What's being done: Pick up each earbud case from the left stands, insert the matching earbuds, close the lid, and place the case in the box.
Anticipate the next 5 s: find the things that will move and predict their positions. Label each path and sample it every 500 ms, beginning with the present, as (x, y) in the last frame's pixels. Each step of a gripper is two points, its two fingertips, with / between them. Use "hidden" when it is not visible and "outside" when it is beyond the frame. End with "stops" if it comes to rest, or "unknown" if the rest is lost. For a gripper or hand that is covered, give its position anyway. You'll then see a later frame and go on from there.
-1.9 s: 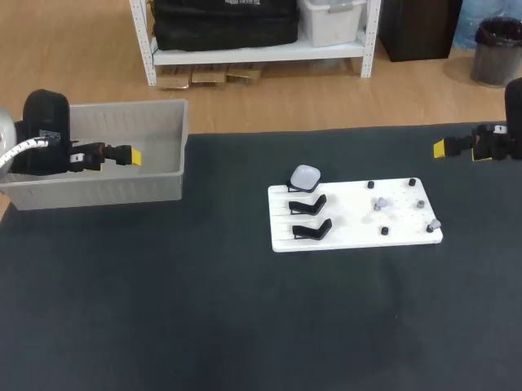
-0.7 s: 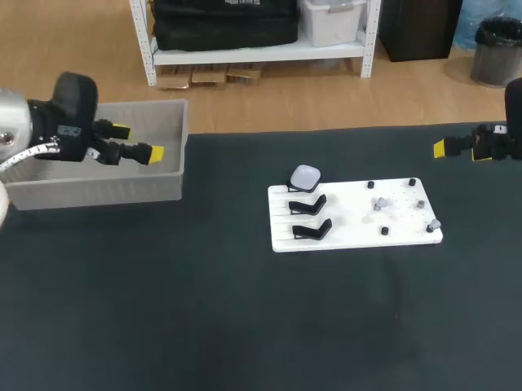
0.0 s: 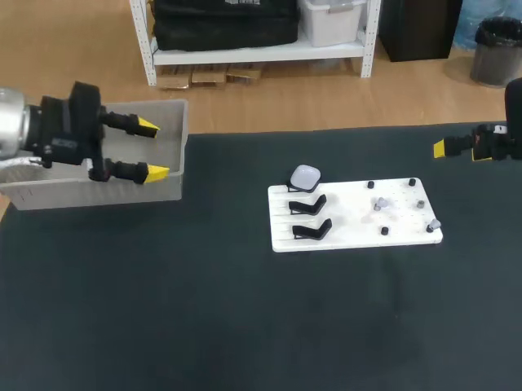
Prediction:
lavender earbud case: (305, 178) (305, 178) (305, 178) (305, 178) (305, 178) (305, 178) (305, 178) (305, 178) (305, 178) (305, 175) (302, 165)
robot's left gripper: (158, 133)/(165, 170) (210, 148)/(221, 183) (231, 151)/(243, 184) (246, 158)/(258, 189) (268, 158)/(280, 188) (285, 161)/(297, 189) (294, 162)/(303, 189) (298, 170)/(305, 189) (304, 174)/(308, 187) (305, 178)/(307, 186) (302, 168)/(304, 175)

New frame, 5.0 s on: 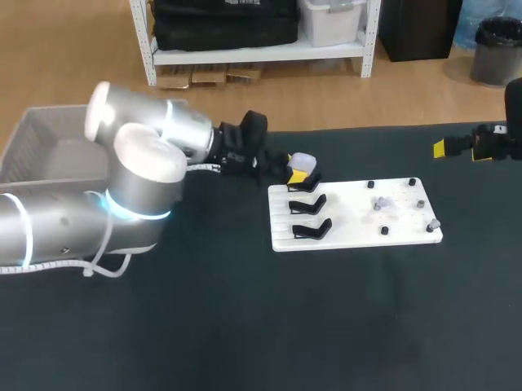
lavender earbud case: (302, 165) (312, 163) (322, 162) (332, 161) (331, 155) (329, 148) (323, 145) (323, 142) (328, 140) stops
robot's left gripper: (302, 168)/(304, 175) (313, 154)/(314, 163) (331, 160)/(332, 170) (335, 163)/(336, 173) (335, 169)/(336, 179) (331, 154)/(332, 163) (322, 150)/(325, 159) (327, 147)/(330, 156) (334, 146)/(337, 154) stops
robot's right gripper: (438, 153)/(474, 156) (391, 173)/(427, 174) (348, 180)/(383, 180) (344, 174)/(379, 173) (347, 162)/(382, 163) (372, 170)/(409, 163) (392, 185)/(435, 172) (412, 204)/(459, 189) (427, 228)/(475, 208) (429, 239)/(467, 221) (430, 234)/(453, 224)

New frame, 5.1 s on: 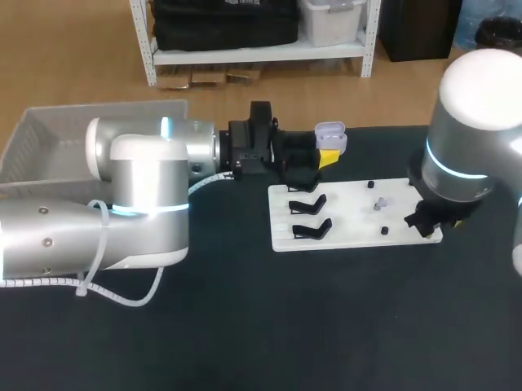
lavender earbud: (434, 225) hidden hidden hidden hidden (428, 191) (405, 179) (382, 168) (360, 150) (337, 131) (335, 132)
robot's right gripper: (431, 233)/(452, 223) (433, 231)/(448, 224) (436, 233)/(443, 229) (435, 224)/(443, 221) (430, 204)/(439, 201) (426, 196)/(435, 194) (386, 179)/(396, 180) (381, 174)/(390, 177) (351, 131)/(360, 134) (333, 126)/(342, 128) (336, 133)/(345, 136)

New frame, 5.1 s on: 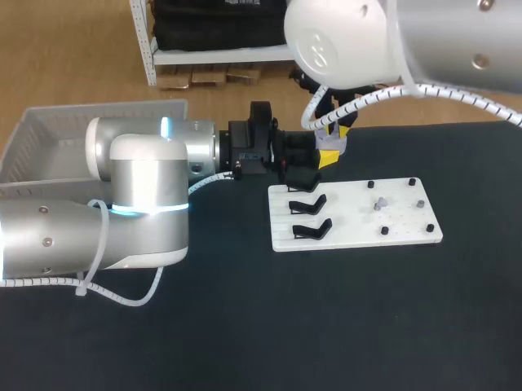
robot's right gripper: (336, 134)/(344, 136) (335, 135)/(343, 138) (335, 139)/(343, 142) (321, 131)/(342, 136) (324, 138)/(379, 152) (357, 168)/(413, 183) (360, 169)/(415, 187) (374, 200)/(422, 215) (366, 203)/(412, 215) (368, 204)/(395, 212) (373, 207)/(392, 213)

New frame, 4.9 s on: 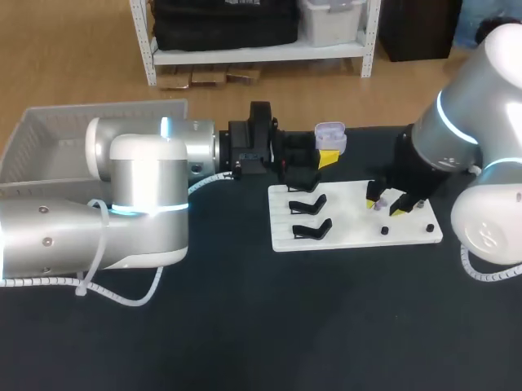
lavender earbud: (381, 203) (381, 203) (381, 203) (382, 200) (382, 190) (372, 155) (362, 134) (349, 132) (336, 131) (330, 132) (329, 134)
robot's right gripper: (373, 207)/(392, 213) (373, 206)/(391, 212) (375, 207)/(386, 211) (376, 205)/(384, 208) (384, 197)/(392, 199) (380, 163)/(388, 163) (351, 133)/(359, 132) (334, 132)/(340, 130) (326, 132)/(333, 129) stops

